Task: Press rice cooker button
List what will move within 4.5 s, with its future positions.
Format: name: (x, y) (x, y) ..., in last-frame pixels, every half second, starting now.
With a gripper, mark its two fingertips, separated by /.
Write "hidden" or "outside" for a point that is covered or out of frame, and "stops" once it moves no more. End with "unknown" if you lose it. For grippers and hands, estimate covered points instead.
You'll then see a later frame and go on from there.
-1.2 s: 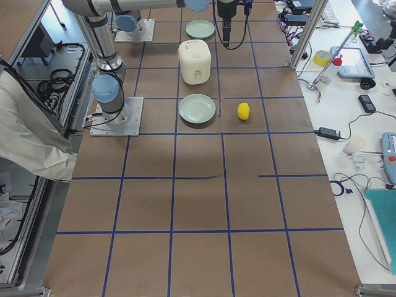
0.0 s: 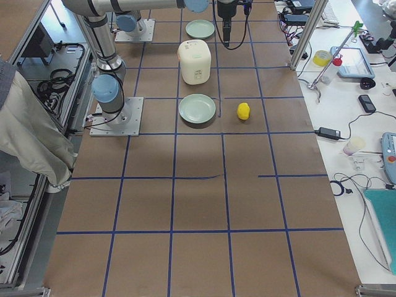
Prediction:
cream rice cooker: (194, 62) (194, 62) (194, 62) (194, 62) (194, 62) (194, 62) (194, 62) (194, 62) (194, 58) (194, 52)
black robot gripper: (226, 47)/(228, 47) (225, 47)/(227, 47) (217, 48)/(218, 48) (203, 49)/(205, 49) (198, 52)/(200, 52) (197, 55)/(199, 55) (196, 57)/(198, 57) (197, 56)/(199, 56) (205, 53)/(207, 53) (216, 49)/(218, 49)

